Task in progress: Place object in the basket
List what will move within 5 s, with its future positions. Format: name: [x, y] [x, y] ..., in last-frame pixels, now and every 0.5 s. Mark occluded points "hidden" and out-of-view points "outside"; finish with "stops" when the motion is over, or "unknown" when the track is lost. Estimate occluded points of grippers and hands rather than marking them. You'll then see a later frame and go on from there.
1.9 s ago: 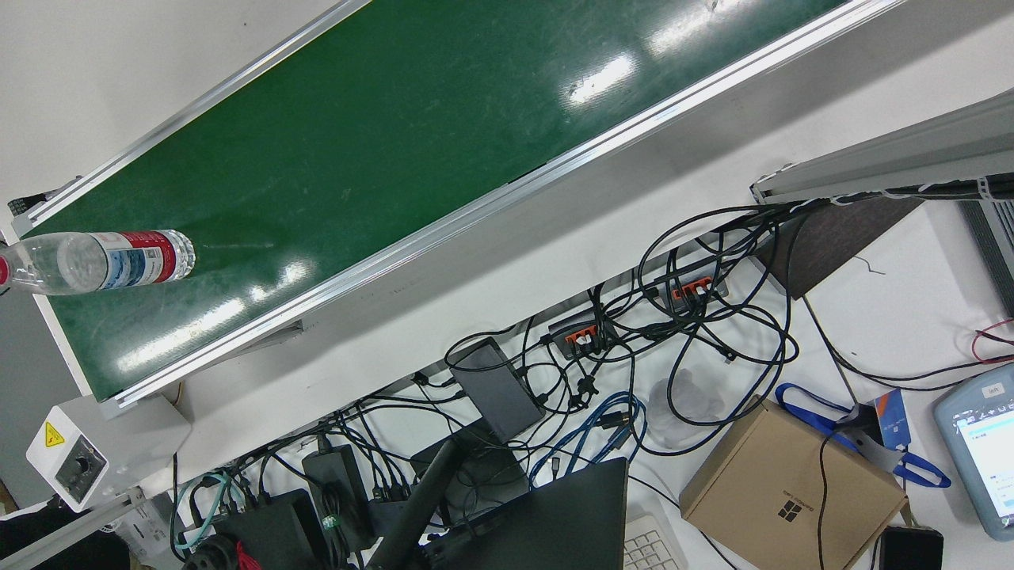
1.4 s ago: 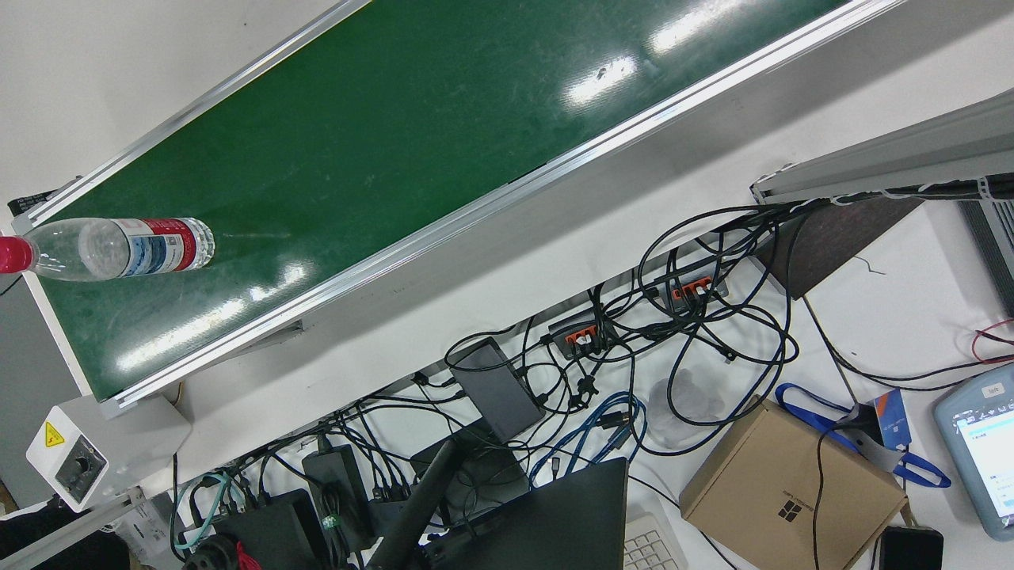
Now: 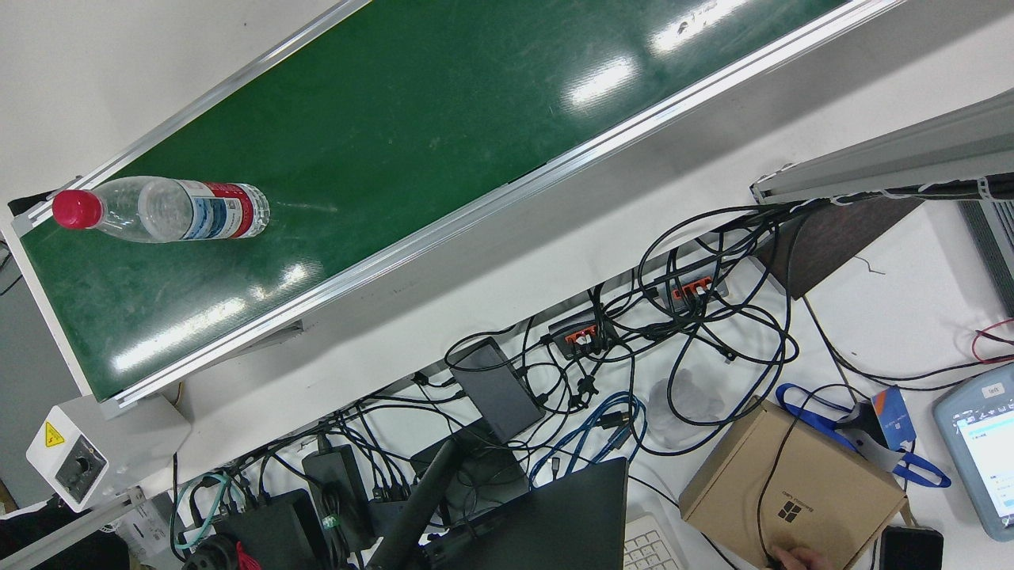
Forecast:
clear water bottle with red cap: [163, 211] [189, 194] [214, 178] [240, 162] [266, 147] [293, 129] [321, 111] [351, 93] [380, 74] [412, 57] [444, 40]

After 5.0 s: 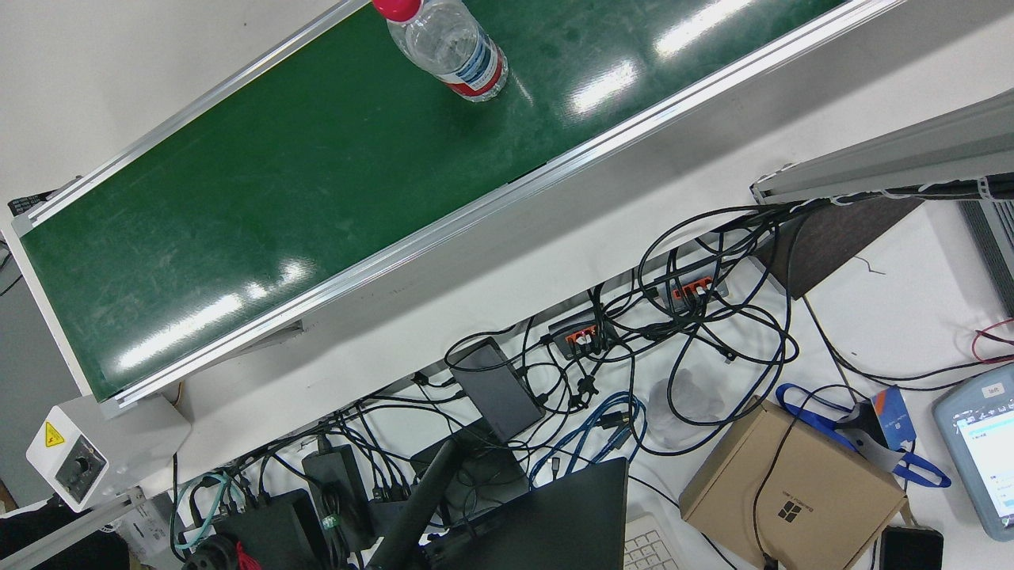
clear water bottle with red cap: [444, 40] [478, 27] [513, 14] [547, 7] [574, 3] hidden hidden hidden hidden hidden hidden

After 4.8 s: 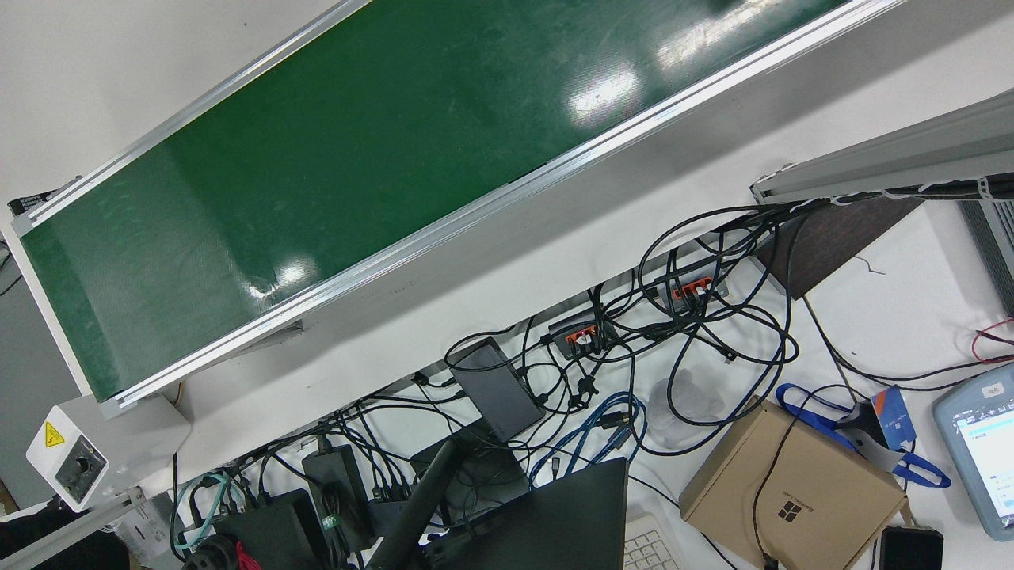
thin black cable: [776, 456] [776, 456] [776, 456] [776, 456] [776, 456] [776, 456] [776, 456] [776, 456] [776, 456] [792, 464] [813, 474]

